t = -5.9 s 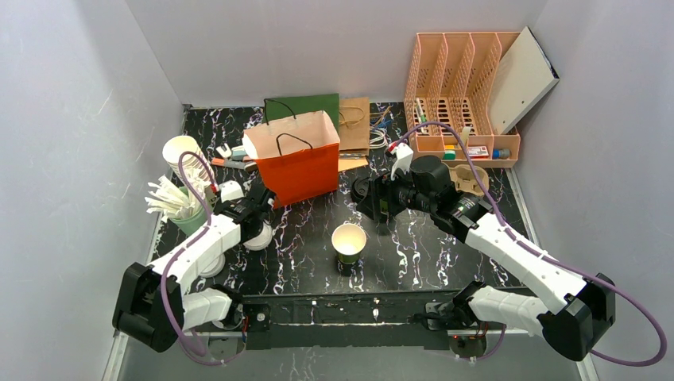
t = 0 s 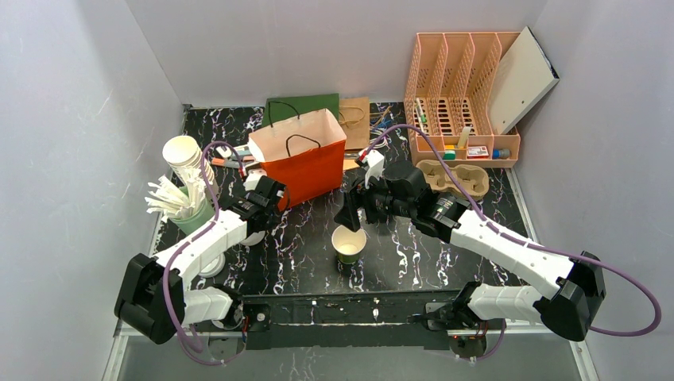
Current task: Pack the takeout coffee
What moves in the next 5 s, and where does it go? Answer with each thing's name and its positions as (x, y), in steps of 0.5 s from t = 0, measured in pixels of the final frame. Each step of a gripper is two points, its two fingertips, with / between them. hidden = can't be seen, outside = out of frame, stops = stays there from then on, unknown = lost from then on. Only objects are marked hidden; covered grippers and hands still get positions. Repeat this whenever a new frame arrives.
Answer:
white cup lid: (250, 232) (251, 232) (248, 233) (246, 234) (244, 235) (244, 235) (243, 235) (243, 235) (243, 235) (247, 225) (259, 210)
left gripper: (256, 231)/(264, 222) (256, 229)/(264, 221) (256, 229)/(265, 222) (256, 230)/(265, 223) (255, 230)/(265, 223) (253, 229)/(263, 222) (252, 229)/(261, 221) (253, 230)/(262, 223) (254, 231)/(263, 224) (254, 224)/(264, 216) (261, 214)/(269, 205)

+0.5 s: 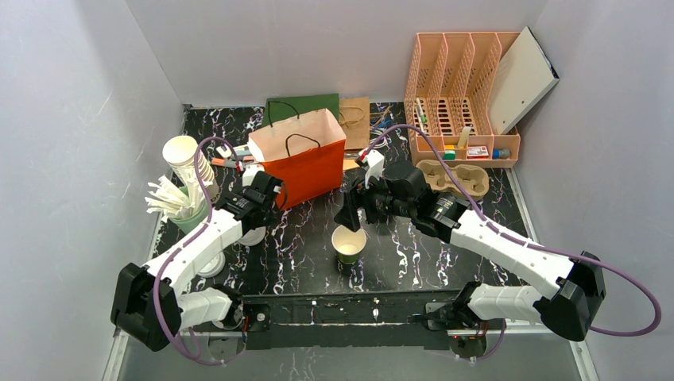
white cup lid: (251, 232) (248, 233) (246, 234) (244, 235) (244, 235) (243, 235) (243, 235) (243, 235) (247, 224) (261, 209) (295, 195)
left gripper: (256, 228)/(264, 221) (256, 229)/(265, 222) (256, 230)/(265, 223) (255, 230)/(264, 223) (253, 229)/(263, 222) (252, 229)/(261, 221) (253, 230)/(262, 223) (254, 231)/(263, 224) (254, 224)/(264, 216) (263, 213)/(271, 203) (294, 198)/(298, 191)

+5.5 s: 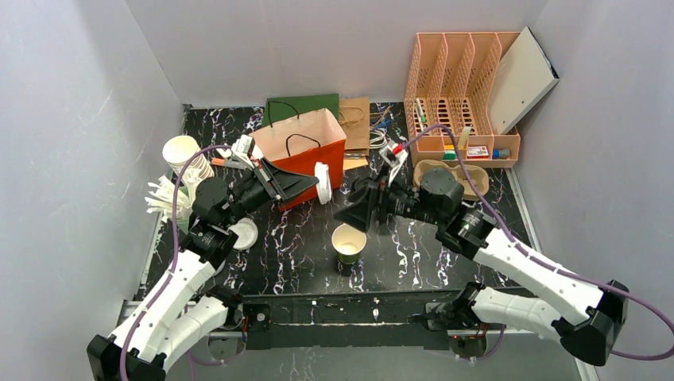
white cup lid: (322, 182) (325, 189) (329, 196) (332, 203) (335, 210) (338, 217) (341, 224) (344, 231) (346, 236) stops
left gripper: (318, 184)/(318, 179) (316, 188)/(318, 181) (315, 191)/(319, 184) (313, 195)/(319, 186) (312, 198)/(319, 188) (310, 202)/(319, 190) (308, 205)/(320, 193) (307, 209)/(320, 195) (305, 215)/(318, 201) (301, 229)/(312, 215) (292, 238)/(299, 225)
right gripper: (363, 232)/(334, 216) (363, 228)/(337, 213) (363, 224)/(339, 211) (363, 221)/(342, 208) (363, 217)/(345, 205) (363, 214)/(347, 203) (363, 210)/(350, 200) (363, 207)/(353, 198) (360, 211)/(351, 202) (347, 234)/(338, 226) (338, 254)/(326, 244)

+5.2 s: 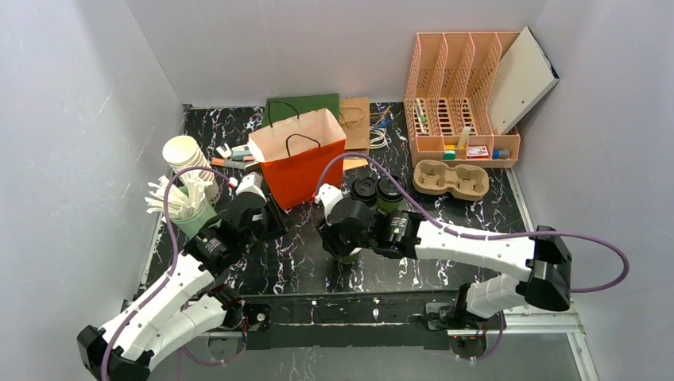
white cup lid: (347, 238) hidden (347, 238) (336, 205) (358, 192) (355, 193) (356, 193) (356, 193) (355, 196) (355, 197) (360, 225)
left gripper: (282, 235)/(288, 223) (282, 235)/(289, 223) (283, 235)/(290, 223) (289, 233)/(302, 216) (303, 226)/(321, 206) (329, 216)/(349, 196) (337, 216)/(359, 197) (340, 216)/(364, 199) (341, 218)/(363, 201) (348, 211)/(359, 200) (359, 232)/(371, 221)
right gripper: (337, 258)/(323, 245) (339, 256)/(325, 241) (341, 253)/(327, 236) (341, 213)/(332, 206) (365, 190)/(360, 184) (368, 189)/(361, 183) (368, 189)/(362, 182) (369, 189)/(362, 182) (370, 190)/(363, 183) (384, 188)/(375, 177) (401, 193)/(393, 184)

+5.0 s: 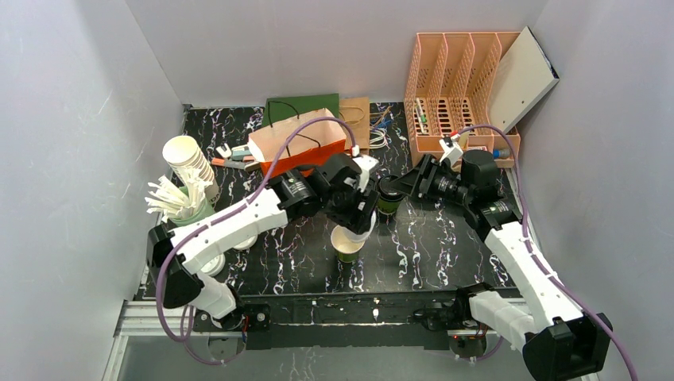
white cup lid: (360, 225) (348, 237) (348, 237) (349, 235) (350, 234) (352, 233) (351, 232) (350, 233) (348, 236) stops
left gripper: (359, 233)/(371, 221) (360, 245)/(370, 238) (362, 244)/(371, 240) (359, 243)/(369, 236) (356, 241)/(366, 233) (350, 241)/(360, 231) (320, 250)/(326, 240) (319, 257)/(328, 248) (320, 259)/(329, 250) (318, 257)/(327, 248) (315, 246)/(325, 236)
right gripper: (401, 193)/(393, 184) (400, 195)/(391, 187) (400, 197)/(391, 189) (392, 204)/(384, 196) (384, 212)/(377, 202) (375, 219)/(369, 209) (364, 223)/(354, 219) (358, 226)/(348, 224) stops

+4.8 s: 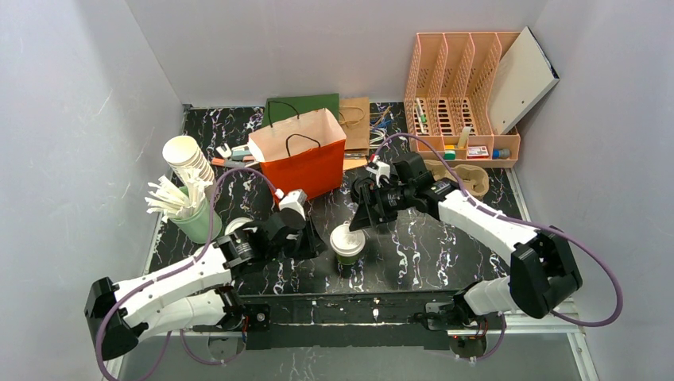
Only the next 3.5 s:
left gripper: (317, 256)/(326, 247) (314, 238)/(325, 228) (315, 239)/(326, 230) (317, 240)/(327, 232) stops
right gripper: (357, 229)/(349, 228) (363, 226)/(355, 224) (367, 231)/(360, 229) (372, 237)/(364, 234) (372, 239)/(365, 236) (371, 240)/(364, 237) stops

